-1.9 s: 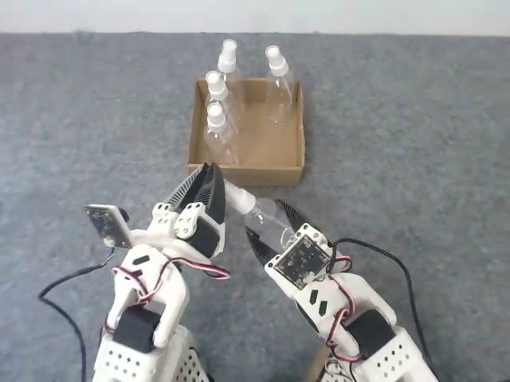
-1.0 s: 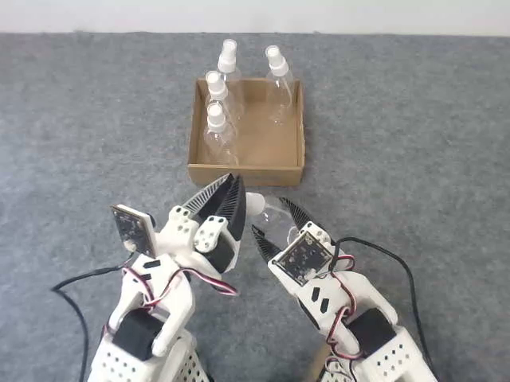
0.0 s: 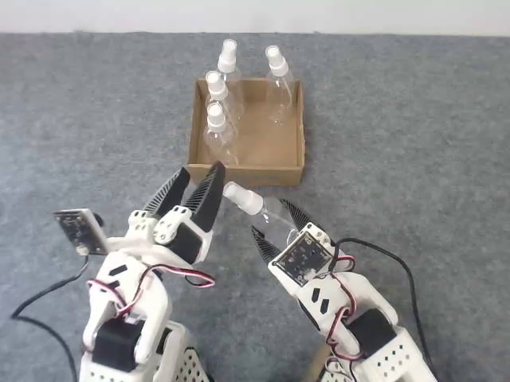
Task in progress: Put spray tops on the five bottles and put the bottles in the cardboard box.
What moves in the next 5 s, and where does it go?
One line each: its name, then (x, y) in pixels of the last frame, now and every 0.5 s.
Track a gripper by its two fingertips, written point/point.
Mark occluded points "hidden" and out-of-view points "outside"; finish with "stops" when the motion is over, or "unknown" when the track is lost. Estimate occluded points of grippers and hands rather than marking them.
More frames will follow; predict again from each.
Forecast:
clear spray bottle with white top: (264, 213) (271, 208) (278, 201) (280, 197) (280, 169) (283, 154) (279, 138) (265, 120) (275, 111) (276, 117) (276, 119)
left gripper: (184, 167)/(219, 162) (173, 175)/(190, 172) (164, 185)/(168, 185) (137, 187)/(141, 185) stops
right gripper: (252, 226)/(280, 199) (257, 220)/(288, 195) (262, 212)/(296, 191) (261, 206)/(298, 186) (259, 176)/(300, 154) (259, 160)/(304, 137) (255, 143)/(300, 121) (245, 124)/(283, 106) (256, 114)/(292, 104) (258, 120)/(292, 112) (258, 122)/(291, 114)

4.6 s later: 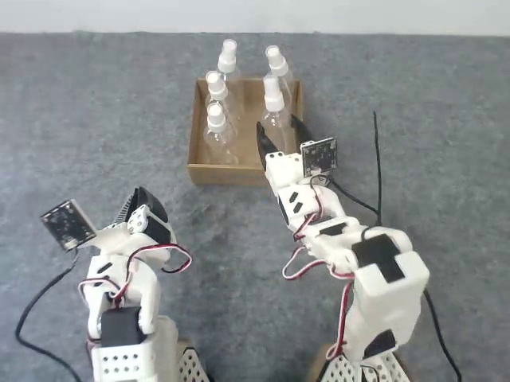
clear spray bottle with white top: (276, 119) (276, 120) (276, 121) (277, 121) (281, 124) (284, 126) stops
right gripper: (258, 122)/(292, 115) (258, 122)/(291, 114) (258, 123)/(291, 114) (260, 123)/(292, 113) (263, 126)/(297, 115) (267, 132)/(301, 121) (270, 138)/(305, 127) (275, 143)/(310, 129) (280, 142)/(317, 128) (290, 160)/(330, 146) (301, 176)/(340, 162)

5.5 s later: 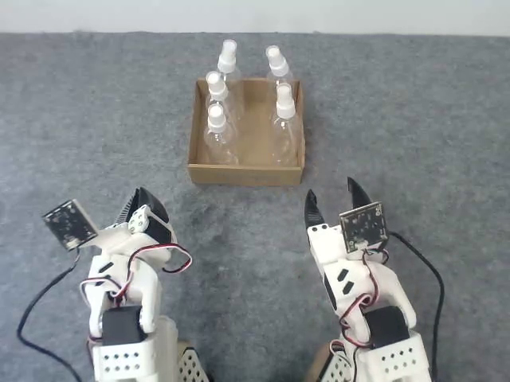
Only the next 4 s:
left gripper: (137, 189)/(141, 187) (146, 188)/(150, 186) (168, 198)/(173, 197) (176, 225)/(181, 225) (176, 232)/(182, 231) (177, 238)/(182, 237) stops
right gripper: (310, 189)/(348, 177) (322, 193)/(331, 193) (327, 222)/(335, 224) (330, 263)/(339, 263) stops

